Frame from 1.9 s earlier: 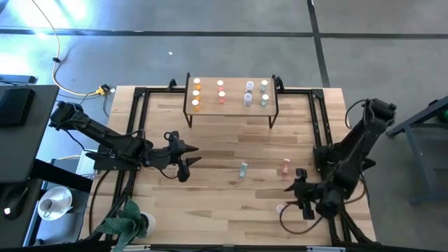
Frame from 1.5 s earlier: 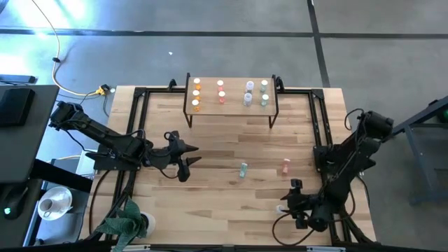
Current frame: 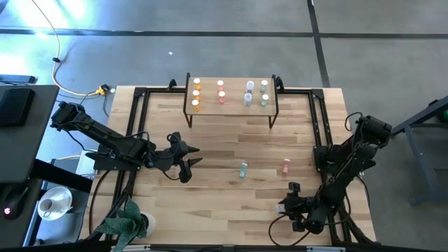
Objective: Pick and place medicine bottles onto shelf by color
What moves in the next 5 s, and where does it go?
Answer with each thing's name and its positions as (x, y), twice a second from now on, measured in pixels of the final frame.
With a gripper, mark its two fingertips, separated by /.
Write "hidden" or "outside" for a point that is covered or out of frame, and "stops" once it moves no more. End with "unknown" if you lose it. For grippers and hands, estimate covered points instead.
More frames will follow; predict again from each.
gray bottle with white cap: (281, 209) (271, 195) (264, 143) (259, 103) (252, 98) (246, 101) (247, 102) (250, 102) stops
robot's right gripper: (279, 212)/(279, 205) (267, 199)/(267, 192) (256, 154)/(257, 147) (259, 100)/(264, 94) (245, 101)/(248, 96) (240, 104)/(243, 99) (242, 101)/(246, 96) (248, 106)/(251, 101) stops

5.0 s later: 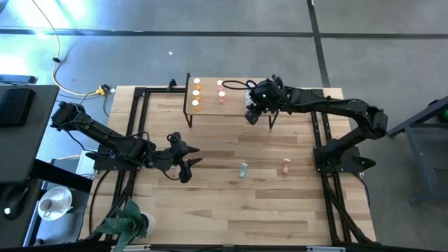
pink bottle with white cap: (286, 166) (286, 166) (286, 166) (286, 166) hidden hidden hidden hidden hidden (244, 176) (241, 173)
robot's right gripper: (247, 107)/(251, 102) (246, 106)/(252, 100) (255, 117)/(260, 110) (267, 150)/(272, 142) (279, 165)/(286, 160) (282, 170)/(289, 166) (281, 170)/(289, 166) (283, 170)/(290, 166) (280, 170)/(283, 168) (253, 181)/(255, 177) (237, 174)/(236, 169)

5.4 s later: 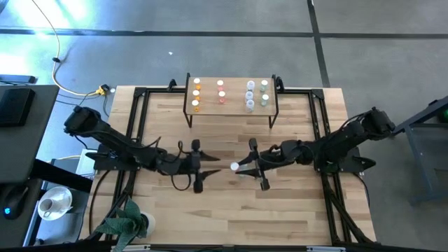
pink bottle with white cap: (237, 167) (234, 178) (230, 182) (227, 181) (224, 177) (224, 177) (222, 171) (220, 164) (222, 150) (224, 145) (224, 145)
robot's left gripper: (220, 160)/(220, 169) (227, 168)/(227, 178) (228, 171)/(227, 181) (228, 174)/(226, 184) (228, 171)/(227, 181) (227, 175)/(227, 180) (227, 175)/(227, 180) (222, 165)/(222, 170) (223, 150)/(223, 154) (224, 143)/(225, 147) (224, 145)/(224, 149)
robot's right gripper: (236, 172)/(234, 167) (236, 182)/(234, 177) (228, 184)/(226, 179) (223, 180)/(222, 176) (223, 181)/(222, 176) (223, 181)/(222, 176) (223, 180)/(221, 173) (229, 167)/(229, 156) (228, 148)/(228, 136) (225, 146)/(223, 135) (223, 152)/(222, 141)

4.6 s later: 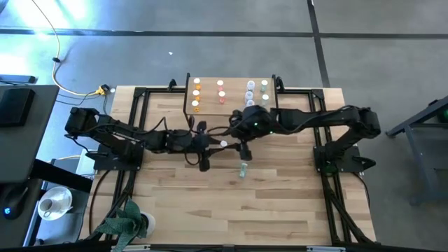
pink bottle with white cap: (224, 145) (224, 145) (225, 145) (225, 145) (228, 146) (229, 112) (228, 89) (224, 100) (224, 100) (223, 105) (222, 106)
robot's left gripper: (224, 143)/(225, 148) (224, 144)/(224, 149) (225, 144)/(225, 148) (224, 143)/(225, 148) (220, 138)/(222, 148) (207, 140)/(209, 150) stops
robot's right gripper: (224, 147)/(222, 136) (223, 151)/(222, 141) (223, 149)/(222, 142) (224, 148)/(223, 143) (227, 148)/(227, 143) (229, 125)/(229, 121) (226, 87)/(228, 83) (223, 105)/(224, 101) (222, 101)/(224, 97) (222, 107)/(223, 103) (221, 108)/(223, 104)

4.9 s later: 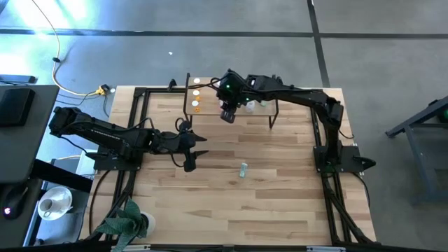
robot's right gripper: (222, 108)/(223, 104) (221, 109)/(223, 104) (220, 109)/(223, 102) (220, 106)/(222, 99) (229, 112)/(231, 105) (228, 119)/(230, 112) (224, 117)/(226, 110) (233, 125)/(235, 118) (234, 150)/(238, 145) (242, 161)/(247, 155) (258, 168)/(262, 161)

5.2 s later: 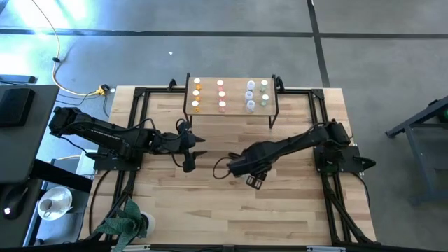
teal bottle with white cap: (243, 170) (243, 170) (243, 170) (243, 170) (243, 170) (243, 170) (243, 170) (242, 170) hidden hidden (248, 183)
robot's left gripper: (205, 141)/(207, 151) (205, 141)/(207, 151) (220, 148)/(221, 158) (240, 161)/(242, 171) (241, 166)/(245, 174) (241, 165)/(245, 174) (241, 165)/(245, 173) (239, 166)/(242, 174) (234, 168)/(236, 176) (235, 171)/(236, 174) (243, 181)/(243, 185)
robot's right gripper: (262, 171)/(266, 164) (266, 172)/(270, 165) (269, 157)/(273, 149) (274, 146)/(278, 138) stops

